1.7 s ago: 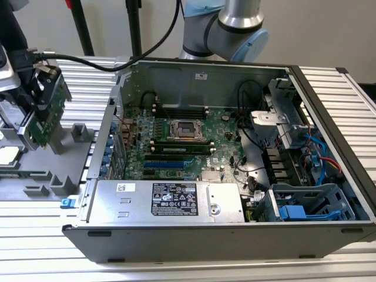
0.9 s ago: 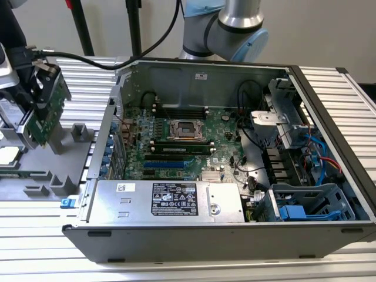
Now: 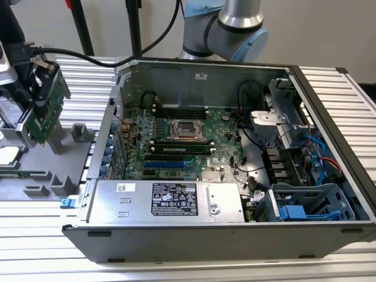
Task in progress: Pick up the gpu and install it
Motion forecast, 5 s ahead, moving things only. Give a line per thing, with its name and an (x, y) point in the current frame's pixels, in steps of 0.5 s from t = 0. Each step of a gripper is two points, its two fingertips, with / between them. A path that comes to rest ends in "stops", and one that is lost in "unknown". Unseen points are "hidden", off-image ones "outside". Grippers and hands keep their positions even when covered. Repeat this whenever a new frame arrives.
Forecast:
green graphics card: (43, 106) (42, 104) (41, 102) (40, 100) (39, 98) (38, 96) (37, 94) (36, 92) (35, 90) (34, 89) (34, 87)
gripper: (36, 112)/(36, 112) (35, 111)/(35, 111) (34, 108)/(34, 108) (33, 107)/(33, 107) (32, 105)/(32, 105) (31, 103)/(31, 103) (30, 101)/(30, 101) (29, 99)/(29, 99) (28, 97)/(28, 97) (28, 95)/(28, 95) (27, 94)/(27, 94)

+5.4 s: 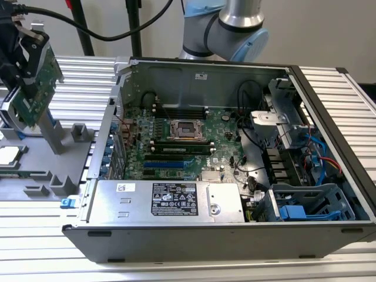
green graphics card: (33, 85) (32, 84) (31, 81) (30, 79) (30, 78) (31, 78) (32, 78) (34, 78) (37, 78) (40, 79) (43, 79)
gripper: (26, 92)/(26, 92) (25, 90)/(25, 90) (24, 88)/(24, 88) (23, 86)/(23, 86) (22, 84)/(22, 84) (22, 83)/(22, 83) (23, 83)/(23, 83) (28, 84)/(28, 84) (34, 84)/(34, 84) (36, 84)/(36, 84) (38, 84)/(38, 84)

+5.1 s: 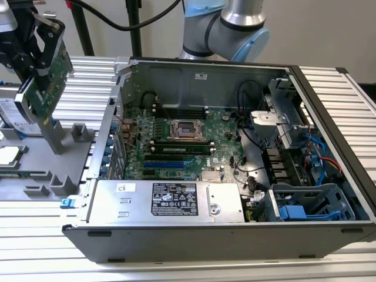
green graphics card: (43, 79) (46, 80) (48, 80) (49, 80) (49, 79) (49, 79) (50, 79) (52, 79) (54, 79) (57, 80) (59, 80)
gripper: (38, 84)/(38, 84) (41, 84)/(41, 84) (44, 84)/(44, 84) (45, 84)/(45, 84) (45, 84)/(45, 84) (44, 82)/(44, 82) (45, 82)/(45, 82) (47, 82)/(47, 82) (50, 83)/(50, 83) (52, 83)/(52, 83) (55, 83)/(55, 83)

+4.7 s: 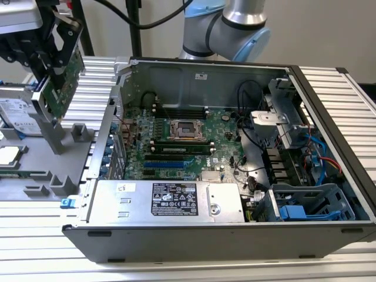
green graphics card: (58, 80) (60, 80) (62, 80) (64, 81) (66, 81) (68, 81) (70, 82) (72, 82) (74, 82) (76, 82) (79, 83)
gripper: (53, 83)/(53, 83) (55, 83)/(55, 83) (58, 83)/(58, 83) (60, 83)/(60, 83) (62, 83)/(62, 83) (64, 83)/(64, 83) (66, 83)/(66, 83) (68, 83)/(68, 83) (70, 83)/(70, 83) (72, 83)/(72, 83) (75, 83)/(75, 83)

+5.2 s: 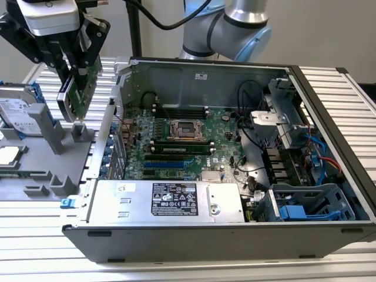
green graphics card: (80, 83) (82, 83) (86, 83) (89, 84) (92, 84) (94, 84) (97, 84) (100, 85) (102, 85) (105, 85) (107, 85)
gripper: (76, 84)/(76, 84) (79, 84)/(79, 84) (82, 84)/(82, 84) (86, 84)/(86, 84) (89, 84)/(89, 84) (92, 84)/(92, 84) (95, 84)/(95, 84) (98, 84)/(98, 84) (101, 85)/(101, 85) (103, 85)/(103, 85) (106, 85)/(106, 85)

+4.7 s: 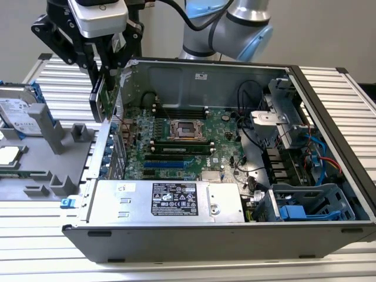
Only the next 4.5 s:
green graphics card: (106, 85) (108, 85) (111, 85) (113, 86) (116, 86) (118, 86) (120, 86) (123, 87) (125, 87) (128, 87)
gripper: (105, 85)/(105, 85) (107, 85)/(107, 85) (110, 85)/(110, 85) (113, 85)/(113, 85) (115, 85)/(115, 85) (118, 85)/(118, 85) (121, 85)/(121, 85) (123, 85)/(123, 85) (126, 86)/(126, 86) (129, 86)/(129, 86)

